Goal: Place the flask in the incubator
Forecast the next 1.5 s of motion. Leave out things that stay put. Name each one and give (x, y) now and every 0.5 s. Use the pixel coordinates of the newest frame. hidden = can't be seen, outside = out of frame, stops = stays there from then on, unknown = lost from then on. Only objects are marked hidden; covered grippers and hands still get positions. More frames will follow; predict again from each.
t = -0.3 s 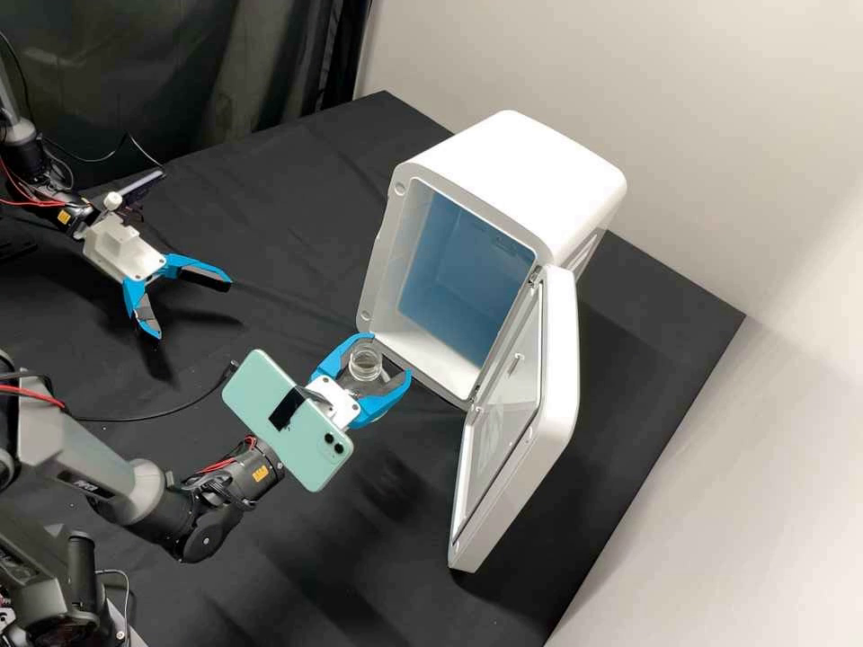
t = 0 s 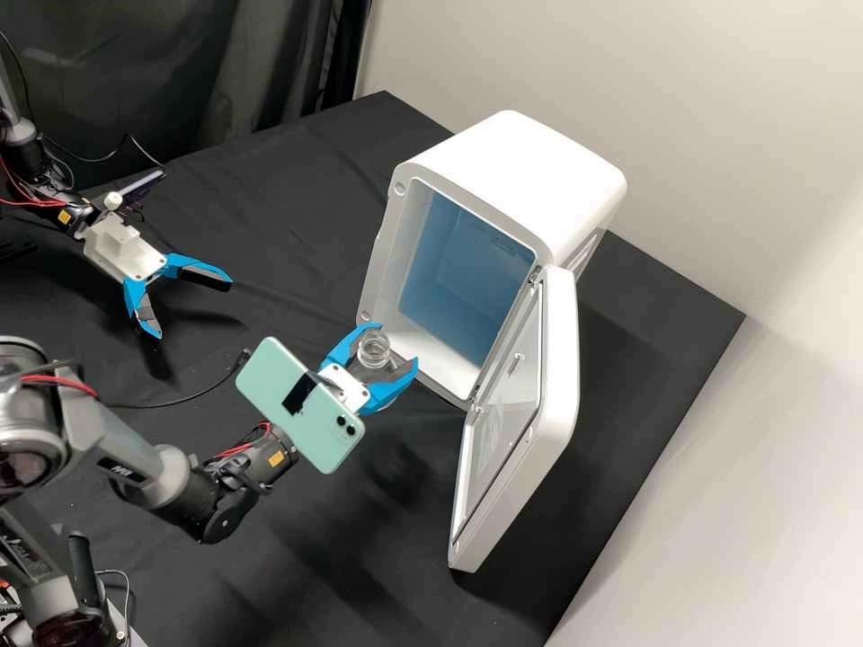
clear glass flask: (372, 371) (409, 346) (427, 323) (431, 315)
robot's right gripper: (387, 380) (441, 347) (442, 320) (453, 317)

